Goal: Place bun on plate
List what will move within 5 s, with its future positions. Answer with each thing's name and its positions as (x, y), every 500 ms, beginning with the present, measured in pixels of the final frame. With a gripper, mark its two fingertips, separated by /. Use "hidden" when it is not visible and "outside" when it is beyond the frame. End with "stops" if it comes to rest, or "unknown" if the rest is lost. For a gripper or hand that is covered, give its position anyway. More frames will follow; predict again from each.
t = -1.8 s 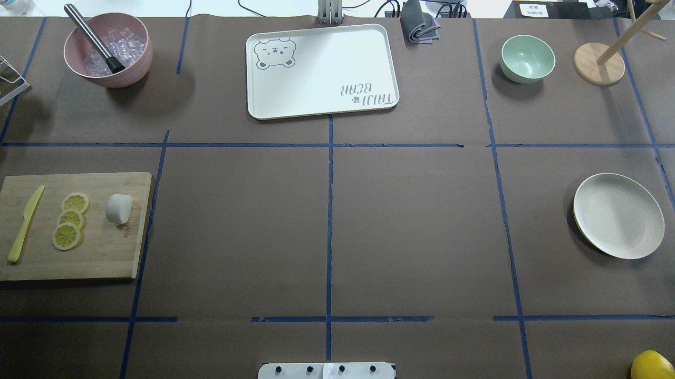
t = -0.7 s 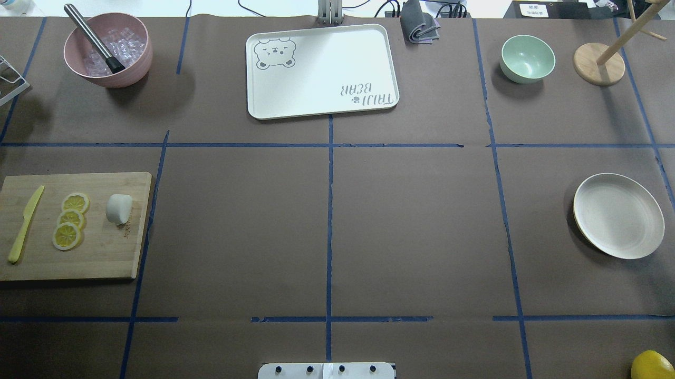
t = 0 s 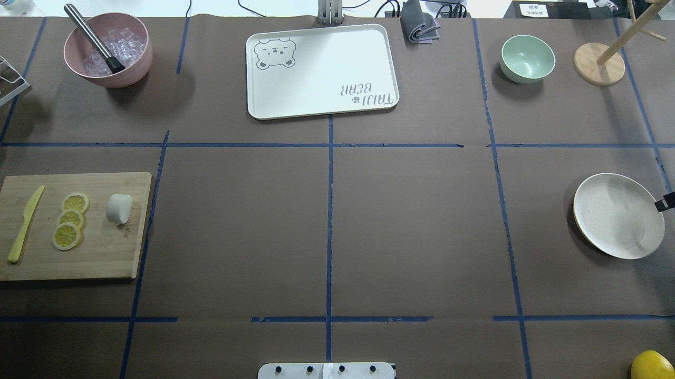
round white plate: (619, 216) (619, 216) (597, 209) (572, 202) (547, 194) (428, 186) (339, 195) (324, 204) stops
robot's right gripper: (651, 207)/outside (639, 215)/(670, 211) (641, 218)/(656, 216) (640, 211)/(642, 211) (597, 190)/(599, 189) (462, 180)/(464, 180) (379, 195)/(380, 195) (360, 206)/(366, 207) (366, 193)/(391, 199) (430, 155)/(470, 155) (550, 139)/(587, 128)

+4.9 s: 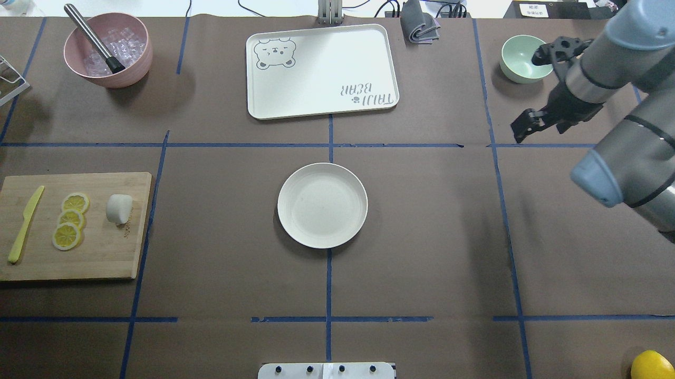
small white bun: (119, 208) (119, 208) (119, 208) (119, 208) (119, 208) (119, 208) (119, 209) (120, 209) (164, 204) (200, 199) hidden
robot's left gripper: outside outside outside (5, 142)/(44, 149) (76, 175)/(114, 179) (103, 200)/(141, 205) (103, 207)/(139, 212) (118, 209)/(130, 211) (140, 199)/(149, 199) (240, 202)/(250, 200) (316, 207)/(327, 204)
robot's right gripper: (515, 141)/(553, 132) (663, 149)/outside outside outside stops

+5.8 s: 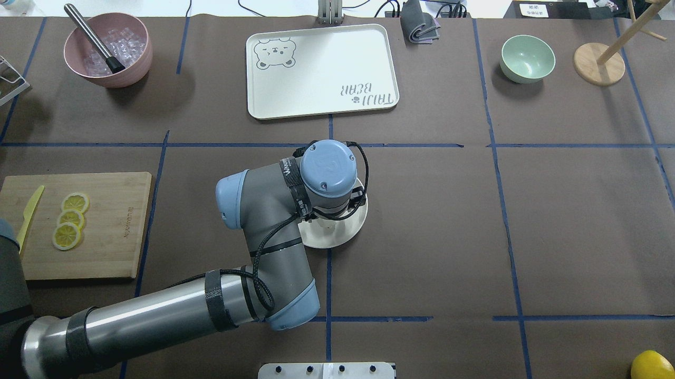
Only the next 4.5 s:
robot's left gripper: (311, 217)/(345, 208) (272, 207)/(314, 204) (121, 182)/(163, 193) outside outside outside outside stops

